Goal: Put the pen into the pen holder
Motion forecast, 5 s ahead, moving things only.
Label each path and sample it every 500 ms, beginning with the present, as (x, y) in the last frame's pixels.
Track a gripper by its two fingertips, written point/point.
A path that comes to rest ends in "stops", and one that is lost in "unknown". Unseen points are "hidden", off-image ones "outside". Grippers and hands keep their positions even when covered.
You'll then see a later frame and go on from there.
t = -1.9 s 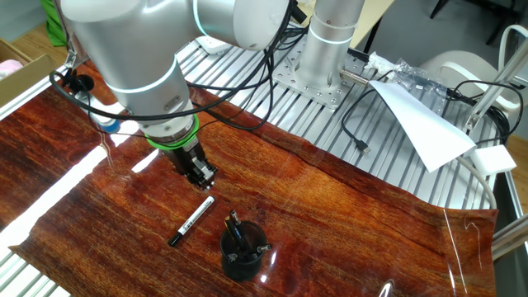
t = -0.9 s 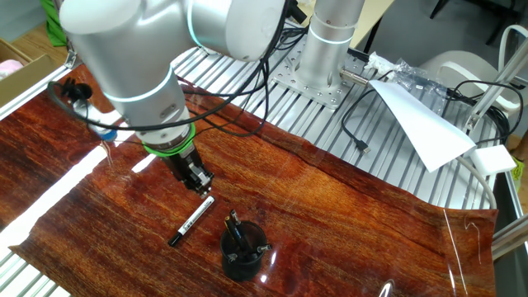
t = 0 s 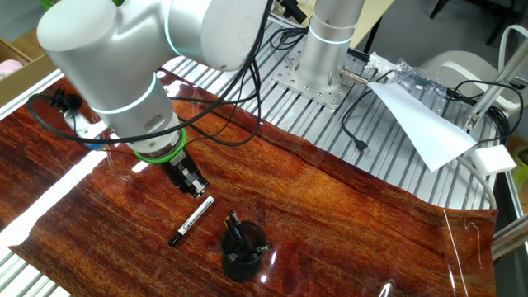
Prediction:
gripper: (199, 196)/(197, 194) (199, 195)/(199, 195) (199, 194)/(199, 194) (198, 195)/(198, 195) (198, 195)/(198, 195) (199, 193)/(199, 193) (199, 198)/(198, 197) (203, 206)/(198, 200) (200, 212)/(195, 206) (206, 211)/(201, 206) (205, 211)/(200, 205)

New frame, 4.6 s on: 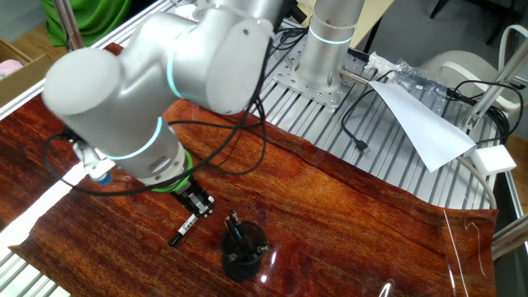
gripper: (206, 211)/(201, 206) (205, 211)/(200, 205) (202, 210)/(198, 204) (202, 211)/(197, 206) (200, 211)/(196, 206) (191, 218)/(187, 212) (195, 221)/(190, 215) (190, 227)/(185, 221) (188, 230)/(183, 224) (192, 230)/(187, 223) (192, 231)/(188, 225)

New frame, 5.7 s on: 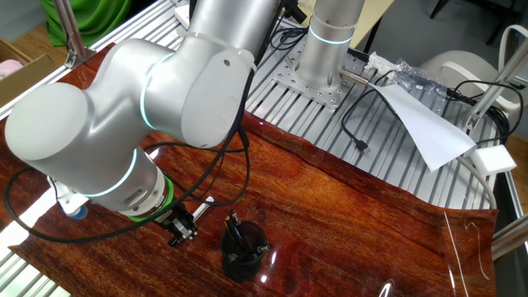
white marker pen with black cap: (191, 221) (191, 221) (191, 221) (191, 221) (191, 221) (191, 221) (191, 221) (194, 221) (197, 219) (201, 210) (205, 200)
gripper: (193, 230)/(188, 224) (193, 231)/(188, 225) (192, 230)/(187, 224) (184, 236)/(179, 229) (183, 239)/(178, 233) (180, 240)/(176, 234) (179, 240)/(176, 235) (179, 238)/(175, 234) (183, 230)/(180, 226) (186, 217)/(183, 213) (186, 212)/(183, 207)

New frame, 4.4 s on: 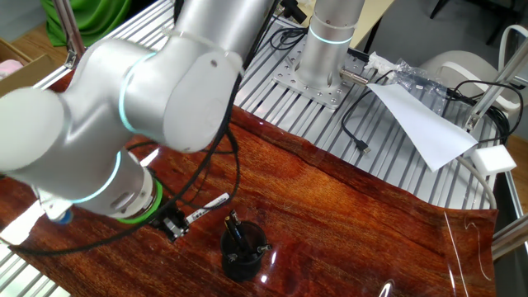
white marker pen with black cap: (200, 212) (204, 202) (207, 194) (210, 187) (209, 187) stops
gripper: (184, 226)/(181, 222) (187, 212)/(184, 208) (189, 208)/(186, 203) (192, 201)/(188, 197) stops

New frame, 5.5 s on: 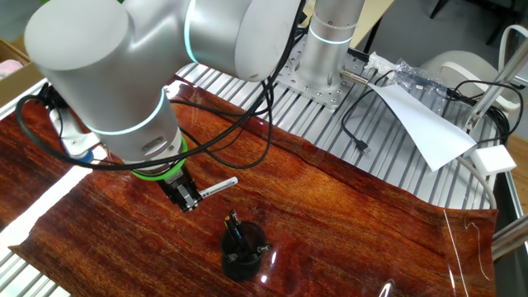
white marker pen with black cap: (210, 191) (219, 187) (233, 175) (242, 173) (251, 171) (256, 171) (247, 174) (238, 177) (229, 180) (219, 183) (210, 186)
gripper: (189, 204)/(186, 199) (201, 199)/(197, 194) (217, 185)/(214, 180) (232, 180)/(229, 175) (237, 177)/(234, 172) (242, 175)/(239, 170) (240, 176)/(237, 171) (232, 181)/(229, 175) (219, 187)/(216, 183) (201, 196)/(197, 192) (180, 205)/(176, 201)

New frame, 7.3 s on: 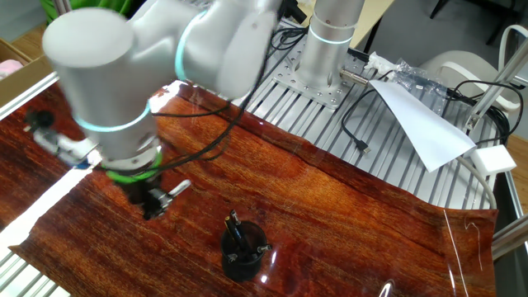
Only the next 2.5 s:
white marker pen with black cap: (167, 200) (205, 186) (245, 170) (260, 166) stops
gripper: (151, 215)/(146, 212) (190, 196)/(186, 192) (230, 179)/(226, 174) (240, 176)/(237, 171) stops

